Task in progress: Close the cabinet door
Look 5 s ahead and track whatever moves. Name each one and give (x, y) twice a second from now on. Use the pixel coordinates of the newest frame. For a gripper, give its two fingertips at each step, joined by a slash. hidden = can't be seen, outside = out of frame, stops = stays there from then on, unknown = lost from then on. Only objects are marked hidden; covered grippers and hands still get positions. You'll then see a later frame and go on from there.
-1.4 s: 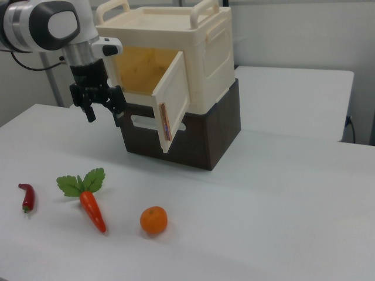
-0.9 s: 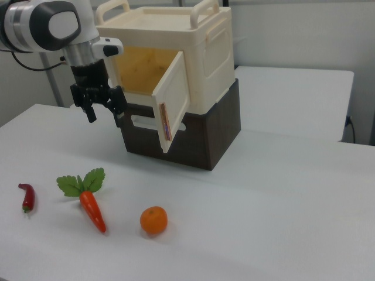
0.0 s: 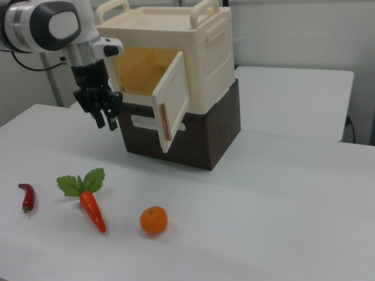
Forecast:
cream cabinet door: (172, 100) (172, 100) (172, 100) (172, 100) (172, 100) (172, 100) (172, 100) (160, 95) (148, 90) (141, 85) (145, 80)
gripper: (115, 128)/(103, 126) (109, 128)/(109, 128) (110, 112)/(110, 112) (121, 74)/(121, 74) (158, 40)/(157, 40) (199, 56)/(198, 56) (207, 83)/(207, 83) (182, 78)/(182, 78) (164, 77)/(164, 77) (142, 73)/(142, 73) (149, 65)/(149, 65)

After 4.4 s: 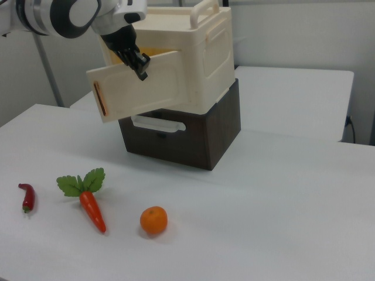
cream cabinet door: (139, 87) (144, 81) (149, 76) (151, 73) stops
gripper: (145, 77)/(145, 77) (148, 66)/(148, 66) (149, 67)/(149, 67) (134, 99)/(133, 99) (114, 121)/(114, 121) (112, 126)/(112, 126) (112, 128)/(110, 128) (123, 127)/(100, 124) (127, 125)/(99, 122) stops

